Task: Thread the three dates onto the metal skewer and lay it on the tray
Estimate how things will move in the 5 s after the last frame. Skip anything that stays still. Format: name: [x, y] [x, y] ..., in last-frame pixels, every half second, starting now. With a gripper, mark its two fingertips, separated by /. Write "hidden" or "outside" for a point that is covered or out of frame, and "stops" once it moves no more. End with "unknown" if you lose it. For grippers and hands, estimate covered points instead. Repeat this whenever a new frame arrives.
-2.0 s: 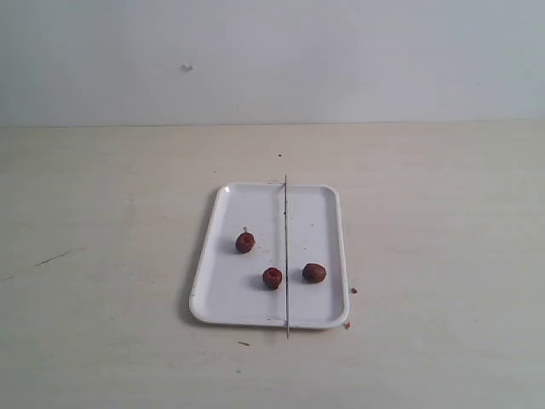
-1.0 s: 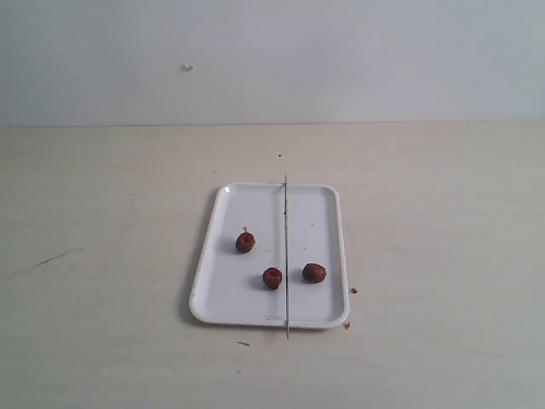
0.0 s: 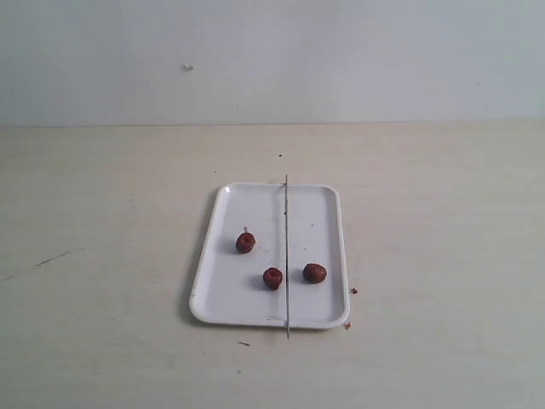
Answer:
thin metal skewer: [287, 256] [287, 256] [287, 256] [287, 256] [287, 256] [287, 256] [287, 256] [287, 256] [321, 194] [363, 116] [398, 56]
robot's right gripper: outside [438, 72]/[439, 72] outside [368, 226]/[368, 226] [289, 263]/[291, 262] [269, 293]/[293, 292] [273, 304]/[296, 303] [271, 305]/[293, 304] [285, 308]/[286, 308] [330, 199]/[331, 198] [420, 73]/[422, 72]

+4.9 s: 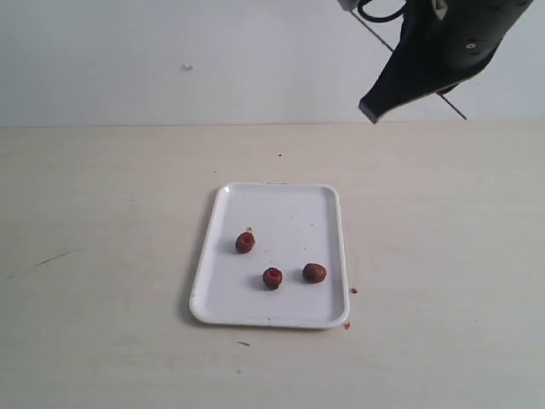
thin metal skewer: [397, 54] [401, 65] [404, 75] [403, 89] [402, 105] [400, 103] [397, 104] stops
robot's left gripper: outside outside outside outside outside [182, 194]/[182, 195] [225, 205]/[223, 216] [258, 228]/[248, 257] stops
robot's right gripper: [420, 84]/[422, 83] [457, 95]/[459, 94] [442, 124]/[443, 123] [446, 156]/[448, 155] [439, 152]/[440, 151] [439, 152]/[440, 151] [437, 154]/[438, 153] [433, 155]/[434, 154] stops

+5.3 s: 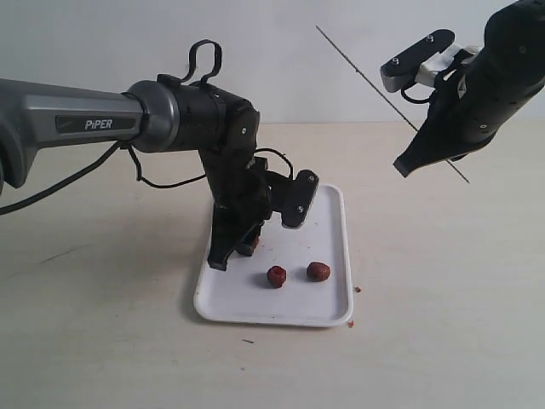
thin metal skewer: [393, 105] [378, 134] [358, 159] [317, 172] [292, 175] [292, 164] [292, 160] [294, 162] [299, 158] [301, 153] [307, 142]
dark red date: [250, 241] [233, 186] [214, 136] [185, 106] [167, 93] [176, 101] [192, 104] [198, 105] [230, 110] [252, 115] [265, 109]
robot's left gripper: [255, 233]/[247, 254] [252, 219]/[250, 234] [214, 135]/[218, 142] [181, 105]/[187, 107] [170, 93]/[176, 92] [168, 100]/[174, 98] [191, 105]/[197, 103] [201, 107]/[207, 106] [237, 115]/[244, 114] [249, 122]/[263, 123] [245, 115]/[267, 117]
robot's right gripper: [432, 154]/[433, 153] [430, 151]/[431, 150] [398, 210]/[398, 208] [380, 224]/[380, 223] [360, 222]/[360, 221] [358, 211]/[359, 210] [358, 207]/[358, 206] [357, 211]/[358, 210] [355, 209]/[355, 208] [348, 204]/[348, 203] [346, 191]/[346, 190]

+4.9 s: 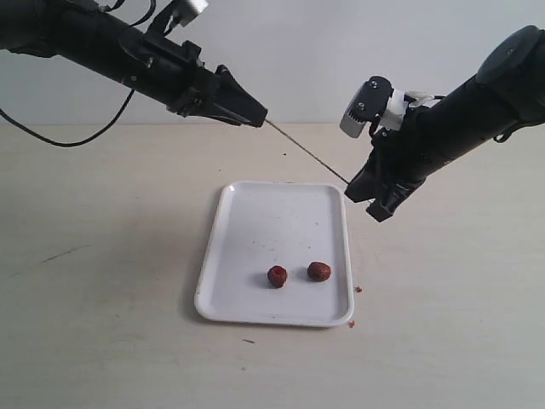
thin metal skewer: [301, 147] [335, 123] [369, 100] [403, 77] [403, 77] [403, 77] [403, 77] [403, 76] [403, 76] [401, 80] [389, 115]
dark red date: [256, 116] [299, 83] [342, 49] [385, 16] [385, 16] [385, 16] [384, 16] [384, 15] [384, 15] [380, 20] [353, 64]
robot's left gripper: [246, 119]/[266, 121] [235, 109]/[258, 117] [215, 144]/[239, 162] [277, 226]/[274, 271] [275, 260]/[266, 293] [281, 272]/[272, 305] [276, 274]/[271, 307] [272, 278]/[270, 303] [271, 280]/[270, 303] [271, 283]/[271, 300] [254, 240]/[256, 254]
robot's right gripper: [348, 195]/[349, 194] [350, 177]/[351, 176] [373, 136]/[374, 135] [410, 137]/[411, 137] [410, 137]/[411, 137] [410, 137]/[411, 137] [409, 137]/[411, 136] [409, 136]/[410, 136] [409, 136]/[410, 136] [408, 138]/[409, 138] [414, 171]/[415, 170]

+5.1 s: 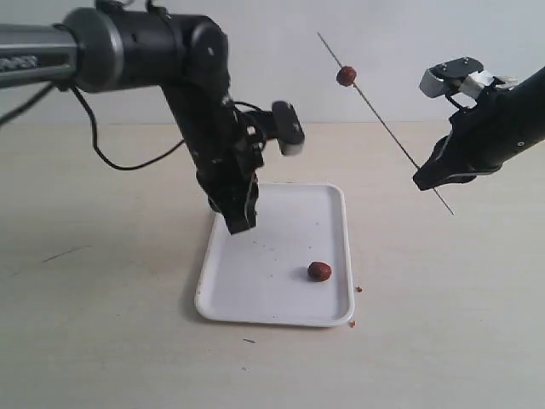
thin metal skewer: [386, 124] [373, 154] [341, 133] [342, 161] [333, 161] [323, 162] [316, 164] [313, 164] [311, 162] [308, 156] [314, 143]
dark red date: [346, 76] [322, 112] [295, 84] [289, 123] [280, 125] [270, 127] [263, 129] [260, 128] [257, 126] [256, 119] [267, 104]
robot's left gripper: [247, 217]/[249, 230] [211, 156]/[218, 161] [234, 22]/[242, 11] [223, 53]/[230, 42] [184, 73]/[191, 64] [188, 76]/[196, 68] [200, 88]/[209, 81] [200, 88]/[209, 82] [213, 103]/[221, 96] [245, 107]/[254, 100] [239, 115]/[262, 96]
robot's right gripper: [416, 181]/[416, 181] [421, 228]/[421, 227] [382, 199]/[383, 199] [402, 220]/[403, 219] [374, 225]/[374, 224] [380, 219]/[380, 218] [376, 219]/[376, 218] [373, 223]/[373, 222] [369, 219]/[369, 218] [365, 214]/[365, 213] [361, 208]/[361, 207]

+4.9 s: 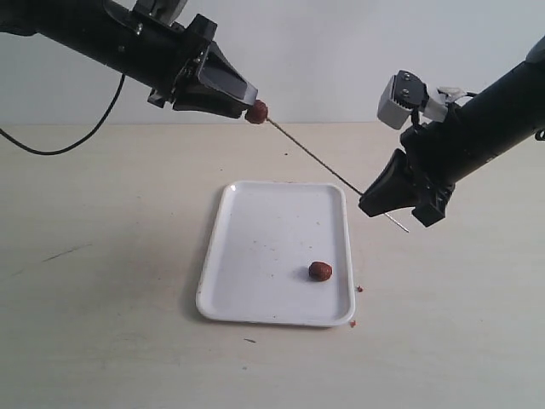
thin metal skewer: [306, 150] [337, 123] [373, 111] [408, 112] [408, 112] [408, 112] [408, 112] [408, 112] [406, 115] [397, 140] [385, 179]
dark red date: [256, 112] [298, 81] [340, 66] [376, 67] [376, 67] [376, 67] [376, 67] [376, 67] [374, 70] [357, 95] [330, 134]
dark red date: hidden [307, 53] [331, 53] [369, 53] [368, 55] [368, 55] [368, 55] [368, 55] [366, 57] [348, 82] [319, 122]
dark red date: [318, 272] [318, 272] [318, 272] [318, 272] [318, 272] hidden hidden hidden hidden [298, 174] [278, 142]
robot's left gripper: [243, 111]/[258, 99] [230, 114]/[256, 94] [239, 160]/[264, 178] [302, 220]/[317, 262] [328, 236]/[290, 270] [338, 260]/[293, 276] [350, 260]/[315, 272] [343, 268]/[323, 275] [343, 240]/[329, 256] [290, 161]/[288, 180] [270, 131]/[265, 149]
robot's right gripper: [361, 210]/[361, 209] [369, 186]/[369, 186] [413, 168]/[413, 167] [432, 168]/[433, 168] [432, 169]/[433, 168] [432, 169]/[433, 168] [432, 168]/[433, 168] [432, 168]/[433, 168] [432, 168]/[433, 168] [427, 182]/[428, 181] [434, 239]/[434, 238]

